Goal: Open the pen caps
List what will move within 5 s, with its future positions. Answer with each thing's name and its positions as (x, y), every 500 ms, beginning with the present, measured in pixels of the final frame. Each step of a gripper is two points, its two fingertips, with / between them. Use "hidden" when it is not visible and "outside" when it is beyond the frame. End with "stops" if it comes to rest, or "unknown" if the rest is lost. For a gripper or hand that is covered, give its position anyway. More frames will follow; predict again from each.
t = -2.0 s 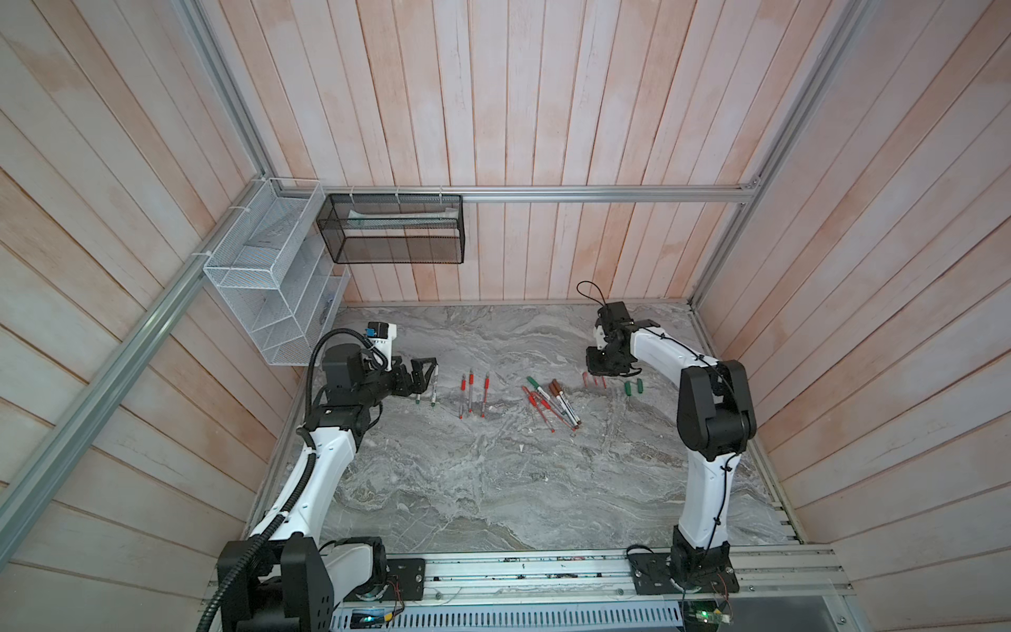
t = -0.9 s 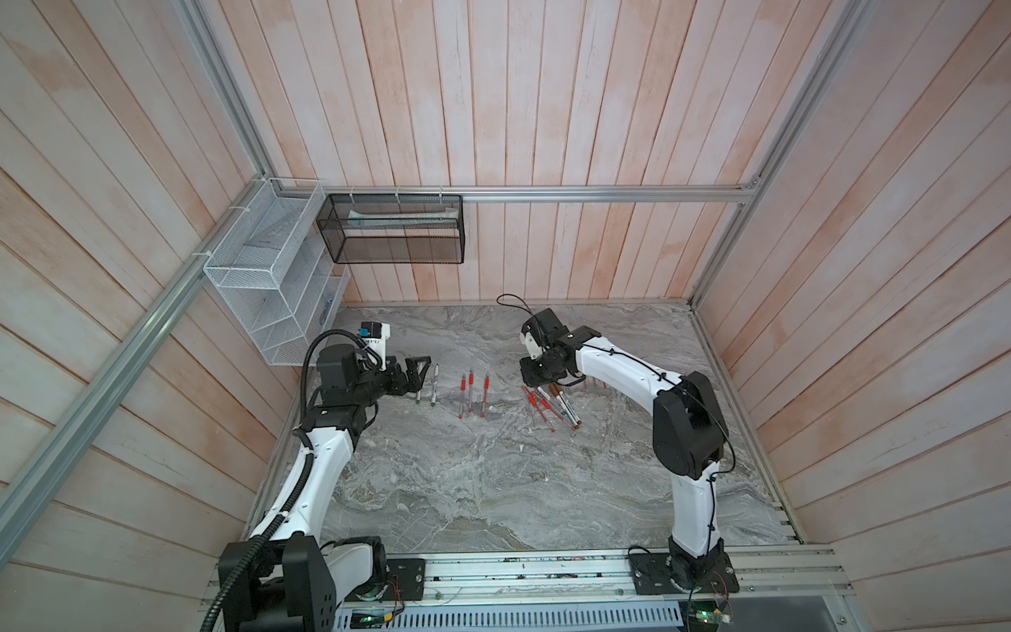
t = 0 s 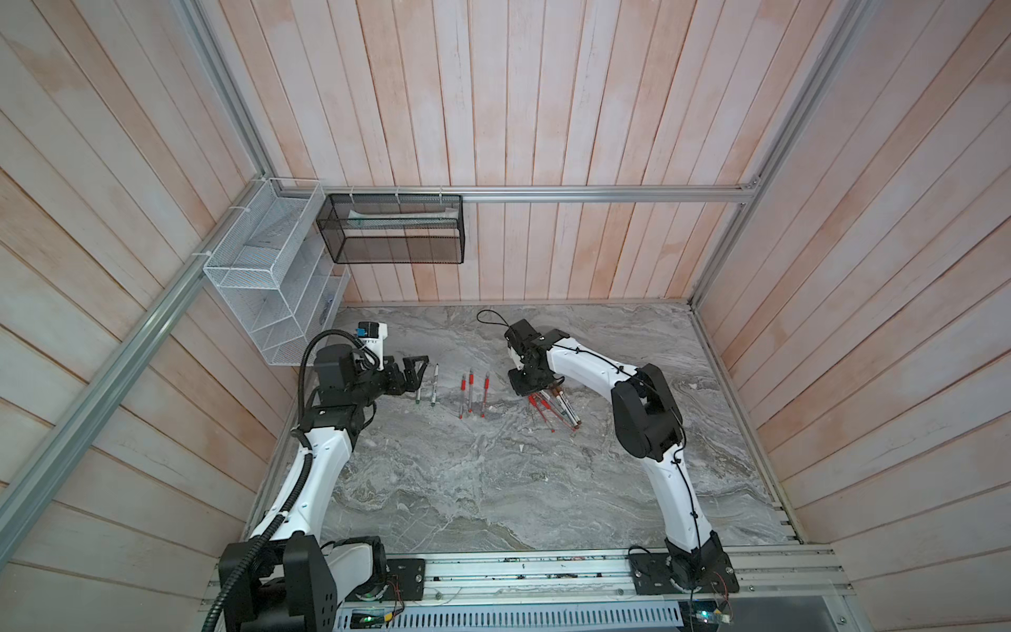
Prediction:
red pen: (539, 409) (536, 409) (534, 404) (523, 374) (515, 378) (506, 371) (506, 374) (503, 374) (501, 375) (502, 379) (508, 409)
red pen cap: (526, 392) (526, 393) (526, 387) (520, 354) (521, 355) (512, 346) (507, 348) (505, 348) (503, 349) (504, 352) (531, 322)
robot's left gripper: (395, 359)/(427, 359) (395, 359)/(427, 359) (396, 358)/(428, 358) (439, 360)/(459, 366) (478, 374)/(489, 378) (495, 379)/(501, 380) (499, 378)/(504, 380) (508, 383)/(508, 383) (507, 386)/(507, 387) (506, 388)/(507, 389) (516, 434)/(517, 435)
robot's right gripper: (519, 392)/(527, 389) (521, 392)/(525, 391) (522, 387)/(526, 386) (512, 333)/(515, 333) (521, 345)/(522, 346) (511, 337)/(512, 338) (508, 341)/(509, 342) (504, 343)/(504, 344) (503, 346)/(503, 347) (505, 347)/(506, 348) (548, 300)/(548, 300)

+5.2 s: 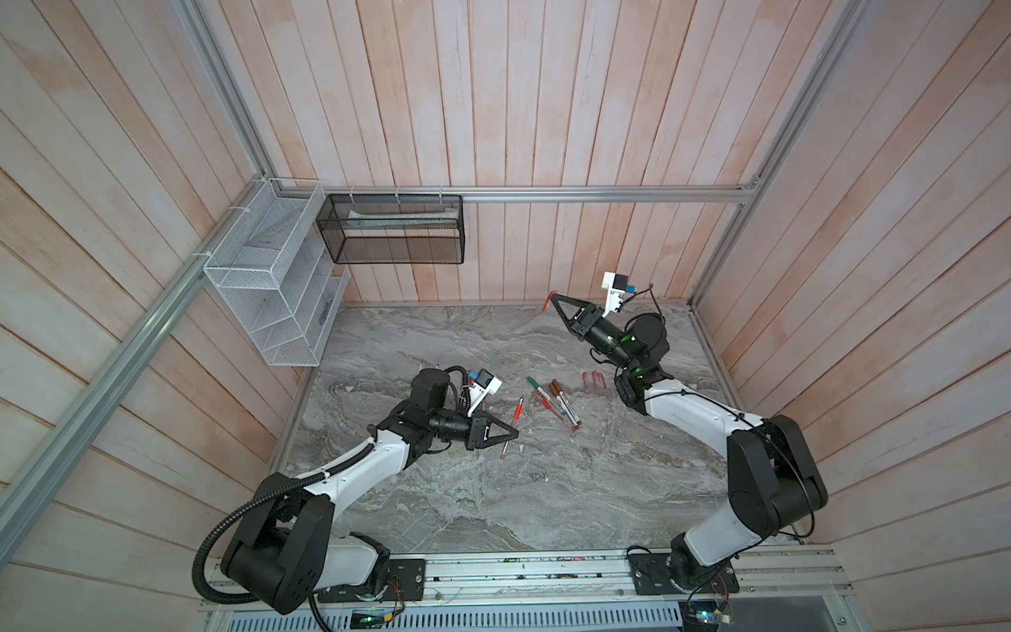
red pen: (512, 428) (492, 410) (464, 390) (455, 386) (453, 389) stops
red pen cap: (548, 300) (567, 314) (586, 340) (602, 374) (612, 388) (619, 392) (622, 390) (623, 384) (614, 375) (596, 373) (580, 379)
robot's left gripper: (516, 433)/(517, 434) (505, 422)/(506, 423) (464, 397)/(466, 398) (457, 391)/(459, 391) (455, 390)/(457, 390) (455, 396)/(457, 396) (452, 395)/(461, 394) (447, 377)/(463, 376) (418, 370)/(445, 375) (391, 363)/(426, 366) (390, 363)/(425, 366)
robot's right gripper: (552, 297)/(552, 297) (572, 299)/(572, 300) (594, 332)/(594, 333) (608, 367)/(609, 367) (619, 380)/(620, 381) (625, 383)/(626, 384) (628, 383)/(629, 383) (630, 373)/(631, 374) (620, 364)/(622, 365) (595, 361)/(597, 361) (578, 366)/(580, 366)

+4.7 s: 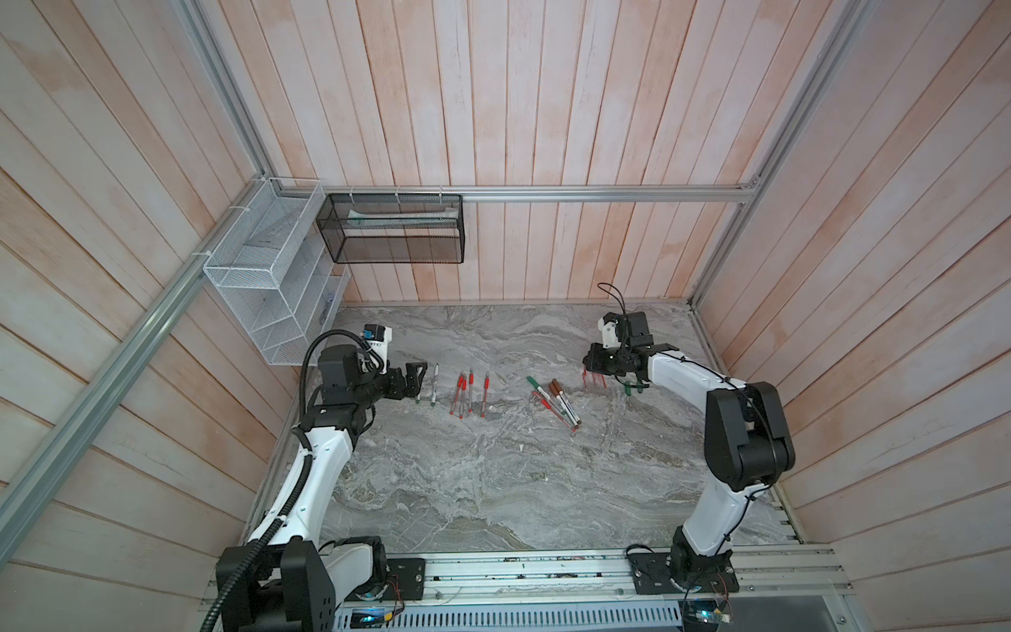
robot's right gripper: (585, 361)/(586, 361) (575, 373)/(576, 373) (574, 376)/(576, 376) (574, 371)/(581, 371) (571, 365)/(580, 365) (566, 374)/(575, 374) (562, 366)/(571, 366) (539, 392)/(548, 390) (535, 397)/(543, 394) stops

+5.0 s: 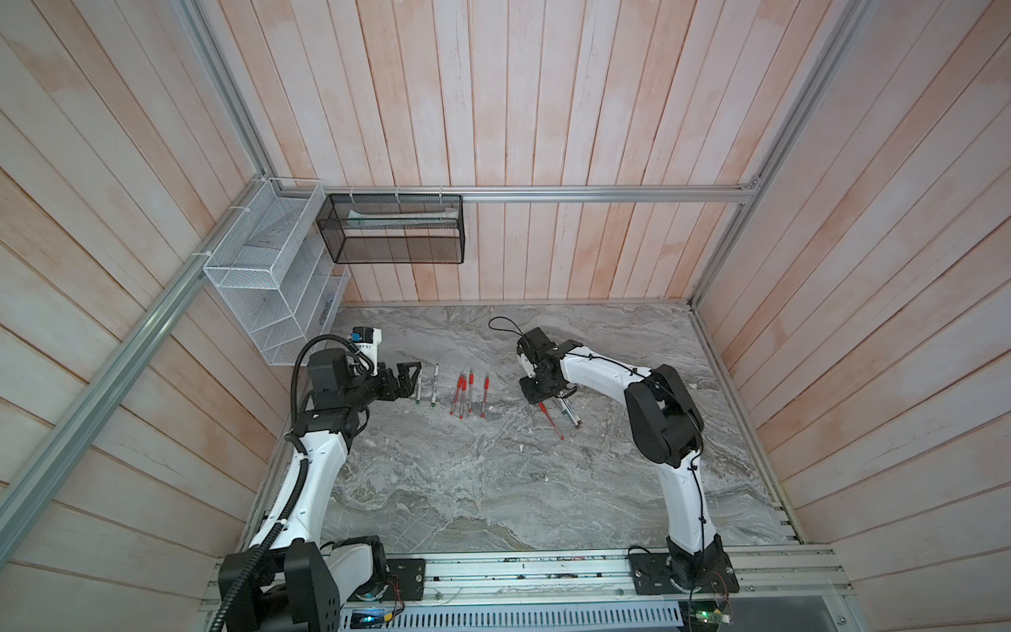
red pen: (548, 417) (547, 414) (538, 386) (523, 370) (509, 368) (496, 370) stops
red pen cap: (537, 401) (536, 399) (533, 367) (527, 345) (516, 340) (504, 340) (502, 341) (500, 345) (504, 345) (509, 345) (536, 347)
robot's left gripper: (386, 365)/(420, 366) (386, 365)/(420, 366) (419, 339)/(447, 344) (463, 362)/(476, 365) (494, 370)/(500, 373) (498, 369)/(500, 370) (497, 371)/(498, 372) (495, 373)/(496, 374) (495, 373)/(496, 374) (498, 373)/(499, 374) (514, 405)/(514, 406)
robot's right gripper: (532, 397)/(535, 396) (532, 398)/(535, 396) (530, 346)/(532, 346) (529, 337)/(530, 338) (516, 328)/(516, 328) (504, 334)/(505, 335) (503, 335)/(506, 337) (500, 339)/(504, 341) (497, 340)/(500, 342) (501, 338)/(502, 339) (591, 284)/(592, 285)

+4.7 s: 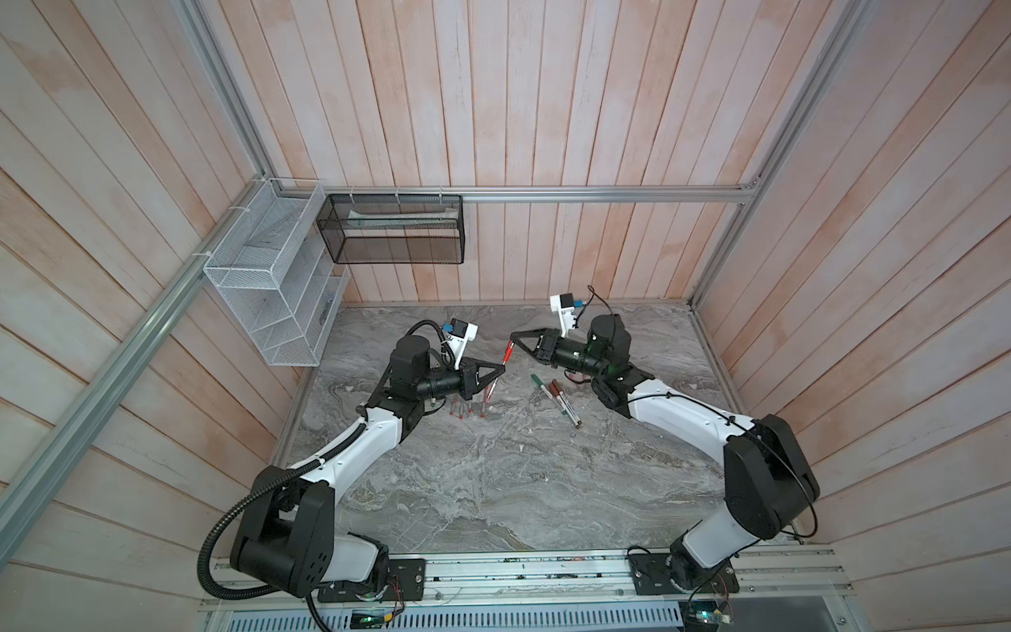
red pen: (499, 371) (500, 378) (500, 384) (502, 389) (499, 401) stops
red pen cap: (512, 344) (552, 350) (593, 355) (626, 360) (627, 367) (627, 367) (627, 367) (612, 366) (593, 366) (573, 365) (565, 375)
robot's left gripper: (503, 370)/(504, 371) (513, 403)/(514, 403) (509, 386)/(510, 386) (506, 386)/(507, 386) (501, 401)/(502, 400) (497, 395)/(500, 394) (493, 392)/(504, 389) (482, 374)/(506, 371) (449, 348)/(483, 354) (400, 341)/(433, 343) (389, 340)/(422, 341)
robot's right gripper: (514, 332)/(515, 333) (597, 298)/(598, 300) (625, 326)/(627, 326) (633, 351)/(634, 352) (633, 357)/(635, 358) (633, 356)/(635, 357) (634, 357)/(636, 358) (629, 361)/(631, 362) (608, 351)/(610, 352) (572, 357)/(575, 357) (565, 370)/(568, 370)

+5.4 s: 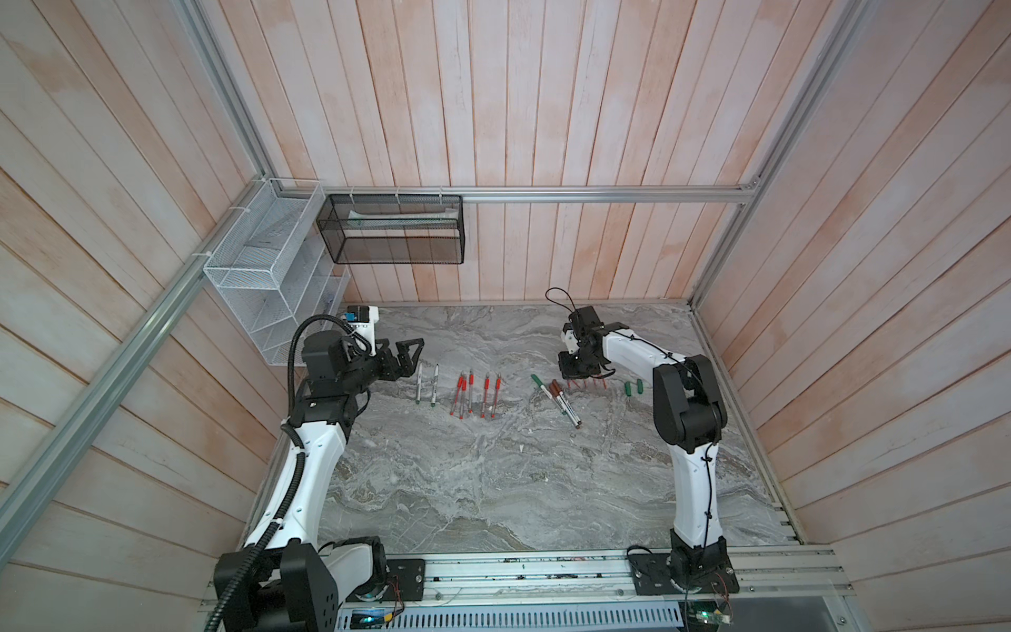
white marker with green cap: (548, 393) (548, 393) (548, 393) (548, 394) (546, 391) (539, 380) (532, 370) (515, 370) (496, 371) (484, 373) (481, 375)
robot's left gripper: (389, 341)/(422, 342) (387, 342)/(420, 342) (385, 342)/(418, 342) (385, 344)/(418, 343) (384, 344)/(417, 343) (387, 344)/(419, 343) (424, 351)/(445, 354) (455, 360)/(468, 365) (479, 370)/(486, 375) (489, 375)/(491, 378) (489, 379)/(490, 379)
robot's right gripper: (563, 375)/(566, 375) (561, 376)/(570, 375) (549, 370)/(558, 369) (532, 377)/(541, 375) (532, 383)/(537, 381) (531, 379)/(534, 378) (525, 345)/(528, 345) (519, 344)/(520, 345) (498, 348)/(499, 348) (484, 350)/(484, 350) (484, 352)/(485, 352)

